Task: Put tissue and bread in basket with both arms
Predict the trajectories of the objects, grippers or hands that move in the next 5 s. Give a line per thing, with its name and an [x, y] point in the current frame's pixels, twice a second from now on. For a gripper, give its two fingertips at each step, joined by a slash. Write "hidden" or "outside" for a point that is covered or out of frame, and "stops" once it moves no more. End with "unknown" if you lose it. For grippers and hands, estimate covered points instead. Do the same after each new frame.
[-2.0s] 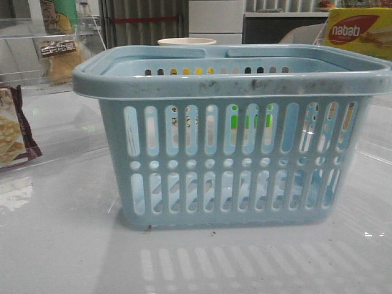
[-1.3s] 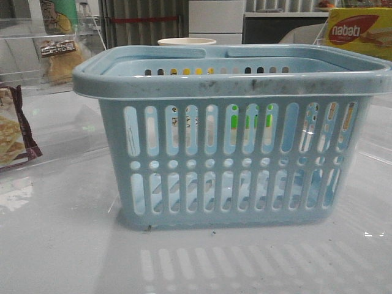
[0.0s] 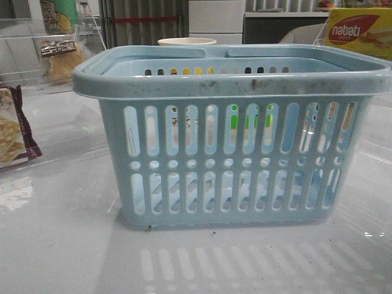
black tissue pack: hidden hidden hidden hidden hidden hidden hidden [272, 20] [286, 151] [298, 184] [298, 184]

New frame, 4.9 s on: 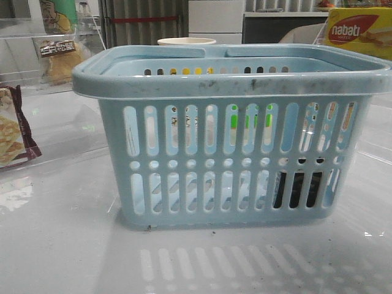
bread in clear wrapper: [62, 60] [62, 60] [62, 60] [62, 60] [62, 60] [62, 60] hidden hidden [201, 55] [183, 146] [182, 156]
left gripper: outside outside [0, 38]/[43, 43] [12, 40]/[59, 45] [29, 52]/[68, 56] [39, 63]/[67, 66] outside outside [171, 59]/[186, 59] [168, 130]/[191, 126] outside

